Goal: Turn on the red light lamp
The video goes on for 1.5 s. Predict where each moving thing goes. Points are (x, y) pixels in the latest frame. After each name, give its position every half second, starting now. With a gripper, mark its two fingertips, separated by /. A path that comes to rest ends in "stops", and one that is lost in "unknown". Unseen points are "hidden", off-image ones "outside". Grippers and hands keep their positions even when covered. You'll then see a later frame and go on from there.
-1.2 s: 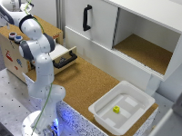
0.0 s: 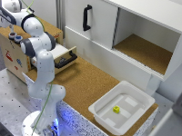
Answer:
gripper: (12, 27)/(12, 27) (13, 29)/(13, 29) (10, 23)/(10, 23) (10, 21)/(10, 21)

